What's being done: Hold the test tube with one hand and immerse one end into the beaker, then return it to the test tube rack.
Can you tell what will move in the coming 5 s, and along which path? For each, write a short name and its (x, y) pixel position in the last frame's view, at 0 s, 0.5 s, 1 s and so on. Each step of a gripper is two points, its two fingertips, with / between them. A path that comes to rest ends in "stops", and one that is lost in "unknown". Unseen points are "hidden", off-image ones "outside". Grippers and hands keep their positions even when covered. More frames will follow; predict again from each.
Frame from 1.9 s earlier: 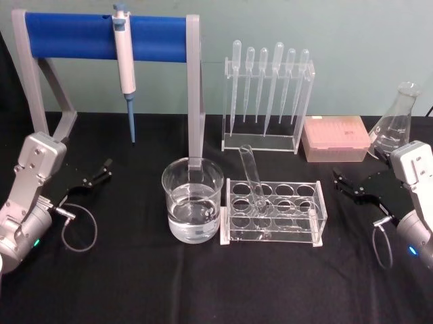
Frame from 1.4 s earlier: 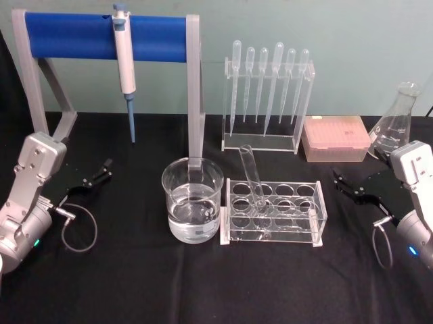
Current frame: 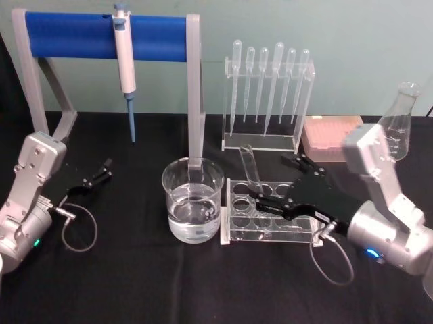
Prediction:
glass test tube: (256, 190) (256, 190) (256, 190) (261, 178) (273, 156) stops
robot's right gripper: (252, 193)/(283, 162) (232, 189)/(258, 159) (236, 180)/(250, 164) (246, 165)/(253, 158) (262, 135)/(270, 129) stops

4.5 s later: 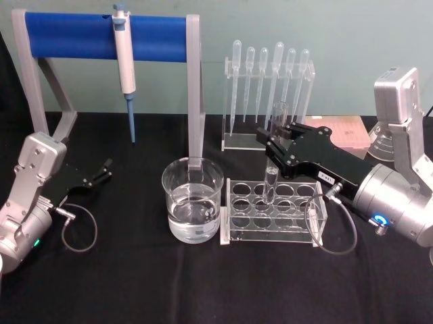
glass test tube: (274, 153) (274, 153) (274, 153) (274, 153) (274, 153) (265, 142) (229, 124) (196, 134) (195, 164) (194, 175) (194, 175)
robot's right gripper: (261, 136)/(269, 130) (261, 136)/(269, 130) (261, 136)/(269, 130) (261, 136)/(269, 130) (261, 136)/(269, 130) (258, 130)/(266, 123) (205, 100)/(214, 92) (178, 123)/(186, 116) (180, 158)/(188, 151) stops

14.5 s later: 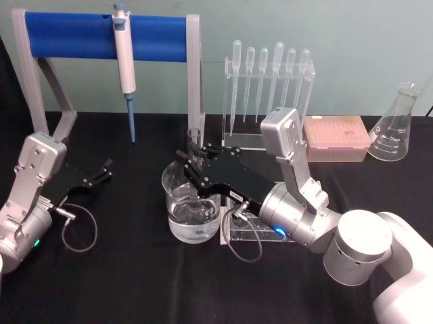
glass test tube: (194, 175) (215, 148) (236, 121) (257, 109) (273, 149) (268, 163) (262, 176) (261, 185) (259, 188) stops
robot's right gripper: (181, 158)/(188, 151) (178, 148)/(186, 141) (183, 85)/(192, 77) (250, 93)/(260, 86) (261, 134)/(271, 128) (254, 146)/(263, 140) (249, 160)/(257, 154) (244, 171)/(257, 161) (275, 197)/(307, 176) (346, 176)/(390, 162) (347, 177)/(392, 165)

